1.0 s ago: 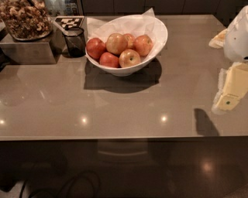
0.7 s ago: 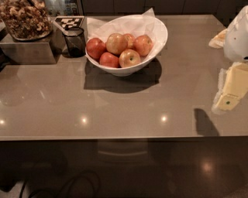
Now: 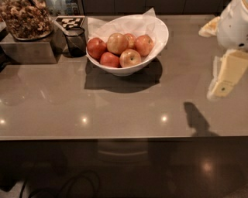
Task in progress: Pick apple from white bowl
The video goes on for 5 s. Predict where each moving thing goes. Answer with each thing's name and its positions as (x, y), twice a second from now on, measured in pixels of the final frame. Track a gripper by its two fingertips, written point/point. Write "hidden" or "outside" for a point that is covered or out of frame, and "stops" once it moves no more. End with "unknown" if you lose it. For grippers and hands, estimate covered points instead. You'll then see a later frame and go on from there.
robot gripper: (211, 97)/(200, 34) (205, 75)/(193, 15) (196, 62)/(187, 17) (183, 58)/(175, 17) (167, 46)/(157, 14) (153, 38)/(143, 7) (144, 35)/(135, 5) (140, 40)/(133, 13) (141, 47)/(134, 21) (143, 52)/(137, 27) (145, 56)/(139, 33)

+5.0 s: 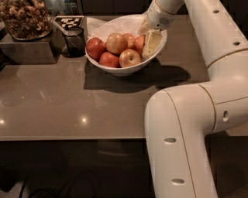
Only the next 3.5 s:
red apple: (143, 45) (143, 45) (143, 45) (144, 46) (145, 46) (148, 38) (152, 24) (168, 28)
robot gripper: (145, 56)/(139, 33) (146, 58)/(140, 35) (146, 59)/(141, 37) (146, 59)/(143, 39) (146, 58)/(144, 40) (149, 51)/(147, 31) (153, 39)/(150, 17) (168, 42)/(165, 20)

